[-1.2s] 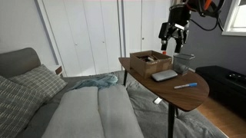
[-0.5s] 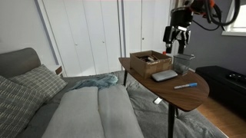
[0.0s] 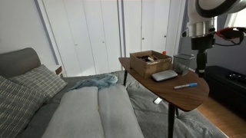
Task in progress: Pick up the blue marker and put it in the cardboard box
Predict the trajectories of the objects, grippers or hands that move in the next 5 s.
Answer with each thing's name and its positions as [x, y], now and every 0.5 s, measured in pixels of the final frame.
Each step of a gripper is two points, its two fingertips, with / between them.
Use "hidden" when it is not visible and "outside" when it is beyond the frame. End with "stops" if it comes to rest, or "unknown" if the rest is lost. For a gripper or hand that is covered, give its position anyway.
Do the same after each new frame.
blue marker: [186, 86] [186, 86] [186, 86] [186, 86] [186, 86] [186, 86] [186, 86] [189, 83] [197, 53] [187, 34] [160, 45]
gripper: [202, 71]/[201, 77] [202, 70]/[204, 78] [194, 68]/[200, 78] [179, 64]/[186, 75] [182, 73]/[192, 82] [186, 78]/[197, 85] [186, 83]/[190, 85] [189, 83]/[191, 84] [203, 55]/[204, 56] [191, 27]/[191, 28] [158, 40]/[158, 41]

